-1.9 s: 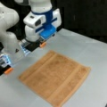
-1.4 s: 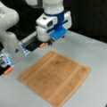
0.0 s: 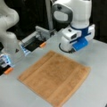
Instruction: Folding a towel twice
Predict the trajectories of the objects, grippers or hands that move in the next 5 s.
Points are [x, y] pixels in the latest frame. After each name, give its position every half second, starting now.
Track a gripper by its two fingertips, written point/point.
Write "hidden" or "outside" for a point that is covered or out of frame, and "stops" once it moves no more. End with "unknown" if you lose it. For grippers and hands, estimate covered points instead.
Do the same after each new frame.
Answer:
brown towel: [55, 77] [55, 77] [55, 77] [55, 77] [55, 77] [55, 77] [55, 77] [54, 77] [54, 77] [52, 76] [50, 76]
gripper: [71, 52]/[83, 47] [82, 59]/[93, 53] [85, 63]/[97, 57] [85, 65]/[96, 60] [82, 70]/[93, 66] [80, 72]/[91, 68] [81, 72]/[91, 68] [84, 72]/[88, 70] [85, 69]/[85, 69] [78, 61]/[79, 61] [72, 58]/[72, 58]

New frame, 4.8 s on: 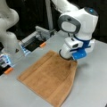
brown towel: [51, 76] [48, 75] [46, 74] [44, 73] [43, 72] [44, 70] stops
gripper: [74, 59]/[75, 59] [67, 56]/[68, 56] [60, 53]/[60, 52] [51, 49]/[51, 49] [49, 49]/[49, 49] [55, 48]/[56, 48] [58, 48]/[58, 48] [53, 49]/[54, 49] [48, 50]/[54, 48] [46, 50]/[57, 47] [48, 47]/[59, 44]

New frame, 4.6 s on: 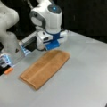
gripper: [46, 50]/[57, 46] [49, 46]/[60, 43] [55, 45]/[66, 41] [62, 45]/[72, 41] [64, 47]/[74, 43] [64, 47]/[74, 43] [63, 50]/[73, 46] [64, 52]/[74, 48] [64, 54]/[74, 51] [63, 56]/[73, 52] [62, 56]/[72, 53]

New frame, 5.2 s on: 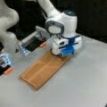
brown towel: [44, 69] [44, 69] [44, 69] [44, 69] [44, 69] [45, 70] [43, 71] [42, 73] [40, 74] [39, 75] [37, 76]
gripper: [61, 57]/[72, 54] [61, 58]/[72, 55] [63, 58]/[70, 56] [66, 57]/[67, 56] [67, 56]/[67, 56] [66, 54]/[67, 54] [59, 57]/[60, 56] [54, 59]/[55, 59] [47, 64]/[48, 64] [40, 69]/[41, 69] [34, 75]/[34, 75]

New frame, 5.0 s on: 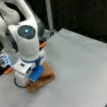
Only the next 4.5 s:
brown towel: [37, 76] [36, 76] [35, 76] [34, 76] [34, 75] [34, 75] [35, 75] stops
gripper: [34, 75]/[34, 75] [32, 82]/[32, 82] [30, 88]/[31, 88] [30, 89]/[30, 89] [29, 90]/[29, 89] [28, 91]/[30, 87] [26, 95]/[32, 83] [24, 95]/[31, 82] [21, 91]/[28, 78] [19, 85]/[26, 72]

